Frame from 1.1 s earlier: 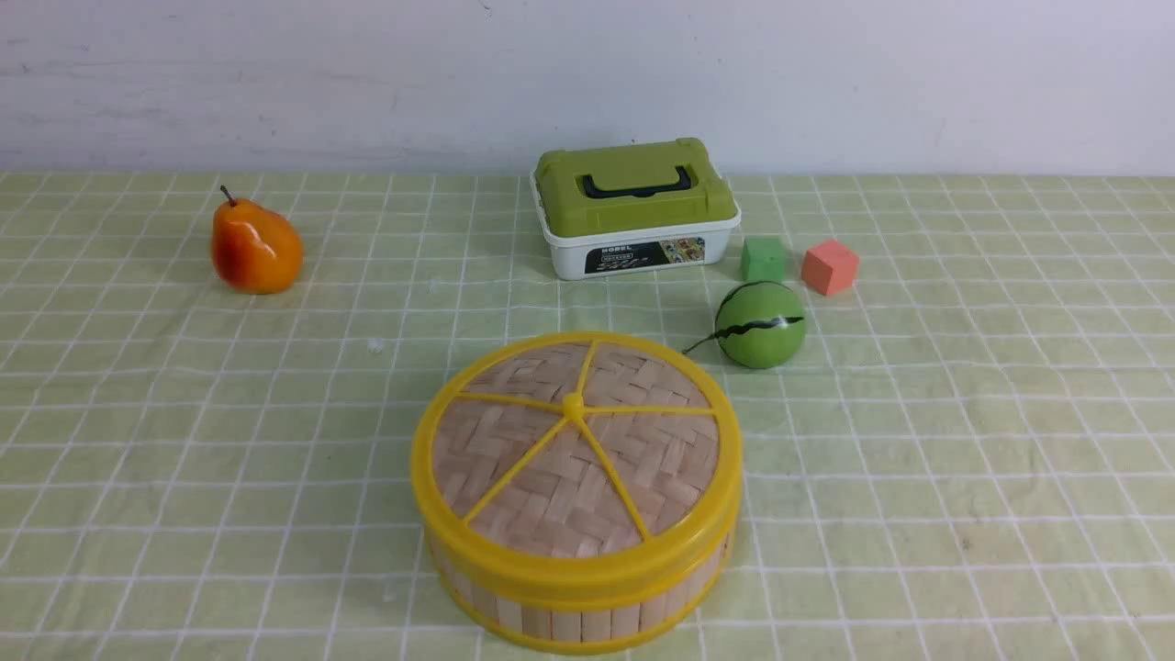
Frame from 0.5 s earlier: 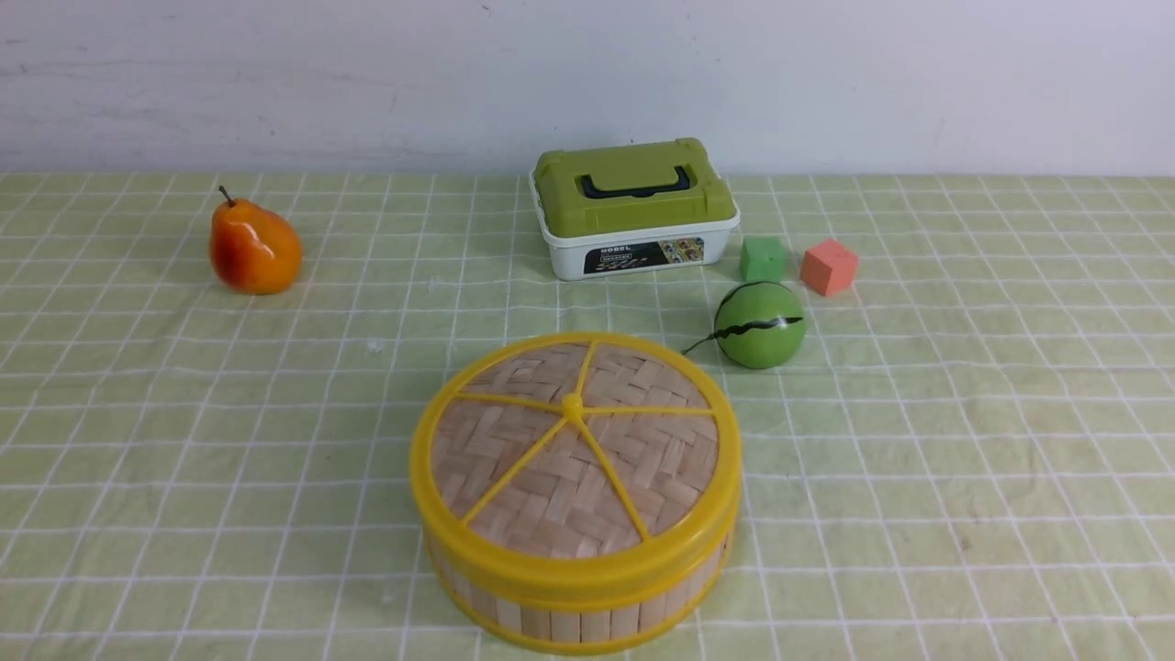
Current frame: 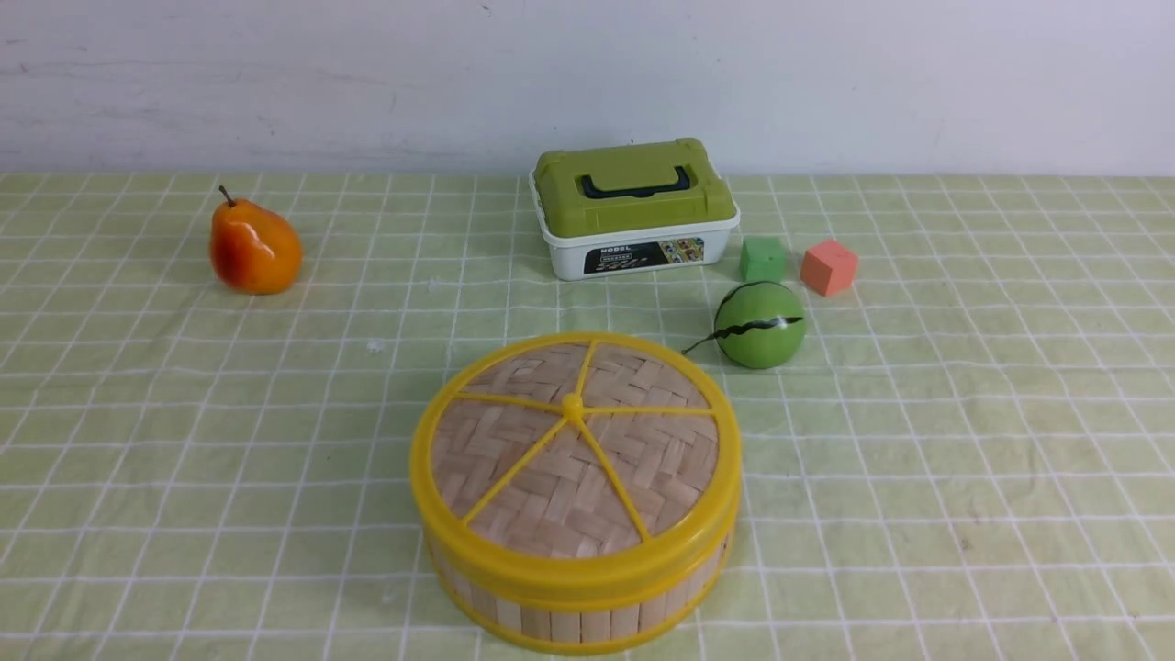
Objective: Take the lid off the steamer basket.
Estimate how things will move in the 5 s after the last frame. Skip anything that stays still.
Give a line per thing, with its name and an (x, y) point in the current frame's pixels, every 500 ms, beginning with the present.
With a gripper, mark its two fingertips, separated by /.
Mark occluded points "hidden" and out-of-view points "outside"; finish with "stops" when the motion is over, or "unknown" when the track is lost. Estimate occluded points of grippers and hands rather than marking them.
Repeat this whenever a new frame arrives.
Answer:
woven bamboo steamer lid with yellow rim: (576, 455) (576, 455) (576, 455) (576, 455) (576, 455) (576, 455) (576, 455) (576, 455) (576, 455) (886, 316) (1027, 382)
robot's right gripper: outside outside outside outside outside (1138, 293)/(1138, 293) (674, 263)/(678, 260) (533, 420)/(578, 377) (558, 419)/(567, 410) (751, 110)/(764, 101) (1049, 345)/(1064, 341)

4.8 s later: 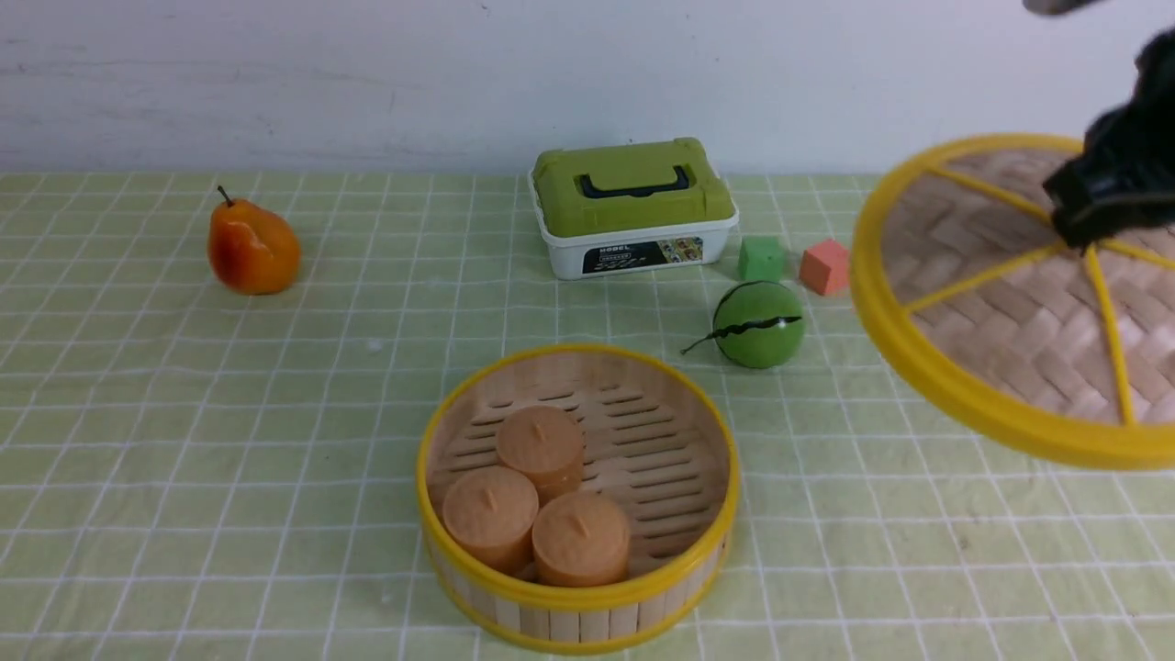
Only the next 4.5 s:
woven bamboo steamer lid with yellow rim: (1063, 299) (972, 506) (955, 525) stops
robot's right gripper: (1050, 201)/(1065, 195) (967, 460)/(981, 457) (958, 356)/(1022, 347) outside outside outside outside outside stops

